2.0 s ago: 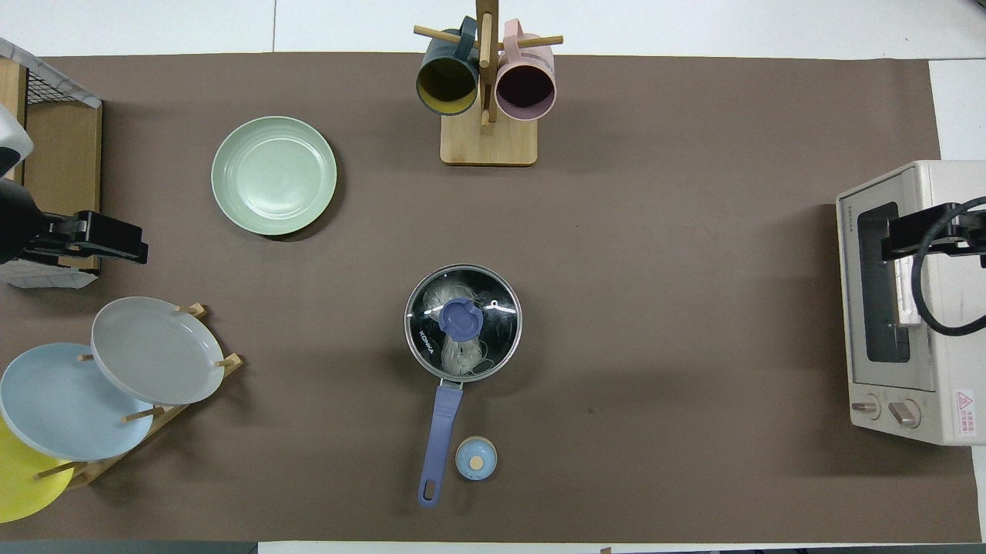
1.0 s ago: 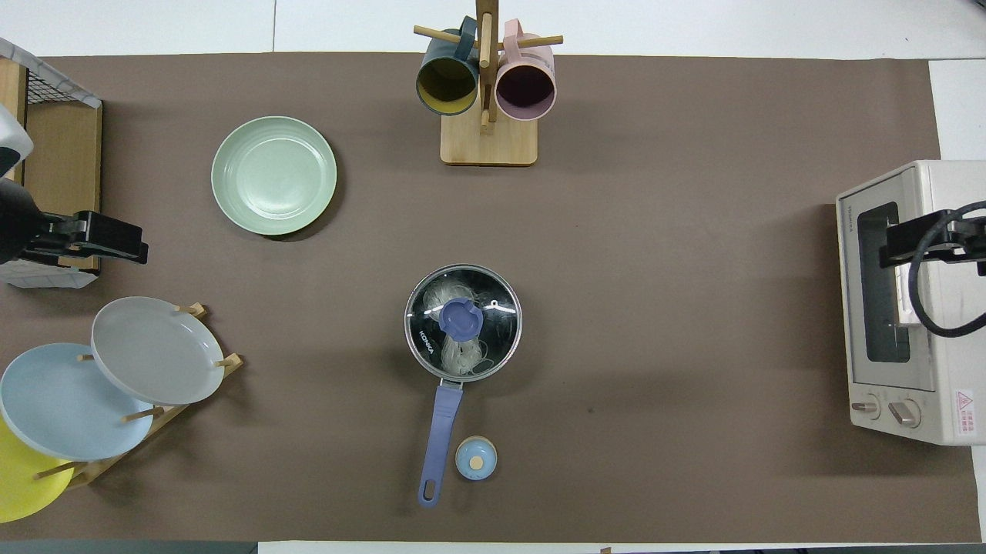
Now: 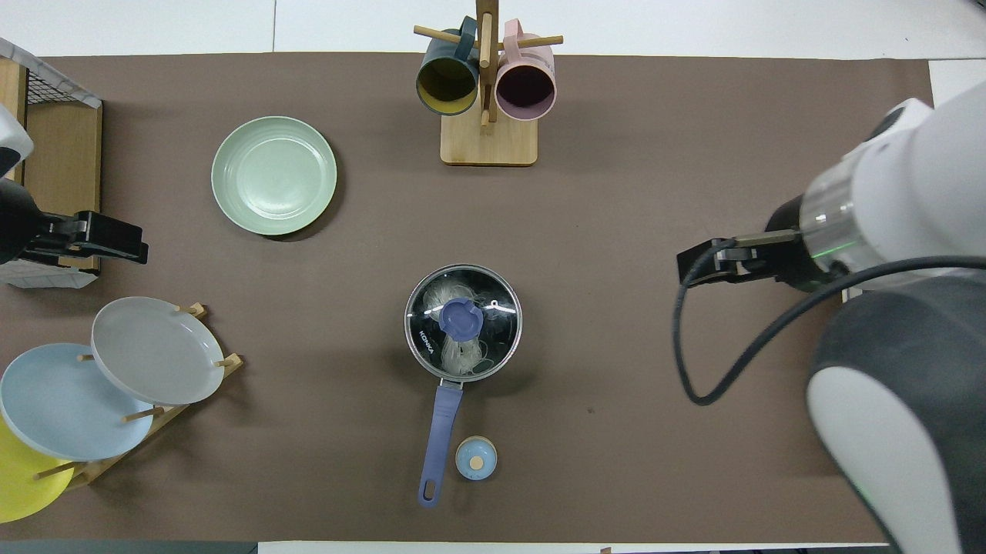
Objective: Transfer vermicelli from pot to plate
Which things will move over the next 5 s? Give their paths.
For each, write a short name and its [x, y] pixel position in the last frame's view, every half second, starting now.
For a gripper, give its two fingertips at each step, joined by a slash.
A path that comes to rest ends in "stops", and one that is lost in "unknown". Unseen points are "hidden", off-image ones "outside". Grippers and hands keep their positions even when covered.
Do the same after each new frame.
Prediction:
glass lid with blue knob: [462, 322] [462, 322] [462, 322] [462, 322] [462, 322] [462, 322] [462, 322] [462, 322] hidden [590, 257] [704, 236]
robot's left gripper: [136, 251]/[52, 253] [136, 251]/[52, 253] [136, 251]/[52, 253] [136, 251]/[52, 253] [136, 251]/[52, 253] [136, 251]/[52, 253] [136, 251]/[52, 253] [136, 251]/[52, 254] [136, 251]/[52, 254] [193, 255]/[110, 252] [412, 302]/[341, 304]
robot's right gripper: [735, 277]/[652, 282] [564, 290]/[491, 293] [514, 304]/[443, 309] [486, 309]/[421, 315] [485, 317]/[423, 324] [487, 320]/[429, 326] [482, 320]/[437, 325] [481, 320]/[439, 324] [506, 304]/[462, 311] [624, 251]/[579, 266] [739, 221]/[700, 238]

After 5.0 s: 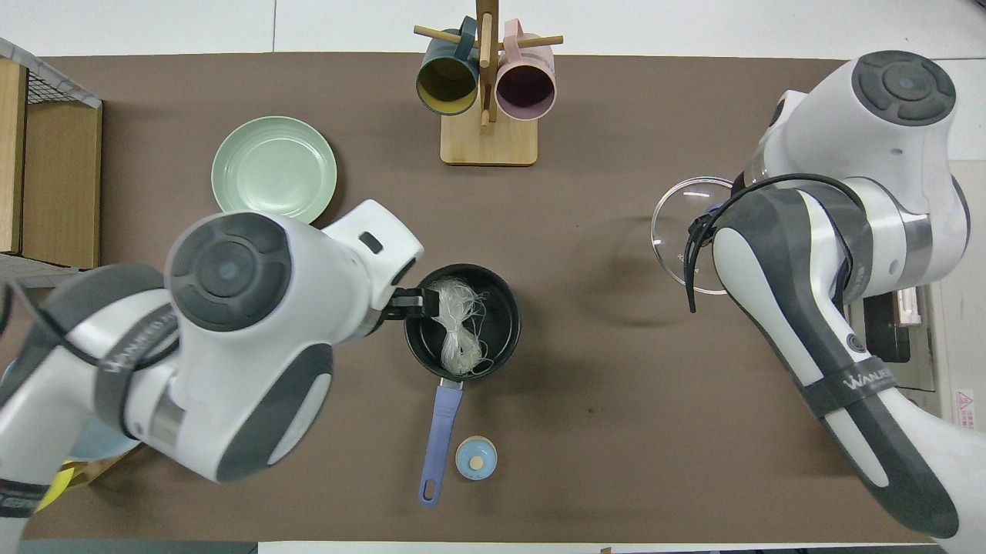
glass lid with blue knob: [709, 235] [706, 250] [715, 258] [725, 266] stops
white vermicelli bundle: [456, 325] [456, 325] hidden hidden hidden hidden [345, 263] [234, 180] [259, 162] [270, 169] [270, 171]
robot's left gripper: [418, 305]/[347, 306] [487, 332]/[427, 334] [502, 342]/[446, 347] [499, 341]/[446, 346] [475, 332]/[466, 333] [432, 317]/[426, 318] [313, 261]/[307, 262] [223, 182]/[218, 183] [251, 167]/[246, 167] [266, 176]/[261, 177] [261, 176]/[222, 177]
robot's right gripper: [741, 221]/[702, 238] [741, 243]/[706, 262] [755, 250]/[722, 269] [757, 257]/[724, 275] [756, 259]/[723, 277] [756, 259]/[723, 277] [765, 254]/[718, 279] [804, 236]/[749, 263] [894, 232]/[821, 257] [942, 255]/[859, 271] [917, 252]/[835, 262]

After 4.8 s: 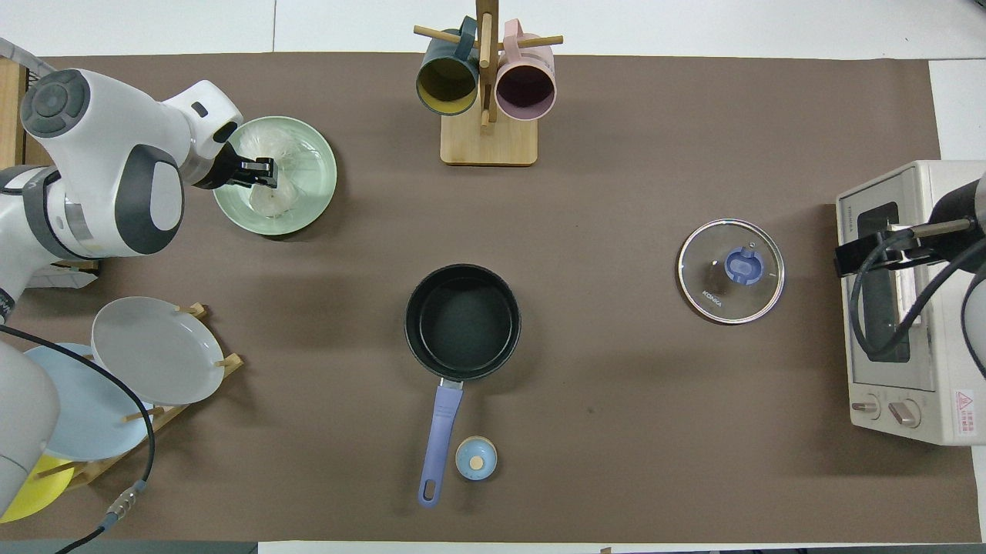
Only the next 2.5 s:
robot's left gripper: [270, 179]/[248, 179] [200, 173]/[135, 177] [113, 256]/[27, 258] [137, 297]/[54, 298] [122, 279]/[33, 282] [123, 270]/[36, 274]
robot's right gripper: [924, 255]/[841, 266] [934, 249]/[849, 258] [939, 251]/[853, 261] [943, 252]/[856, 261] [958, 252]/[871, 259] [958, 251]/[871, 259]

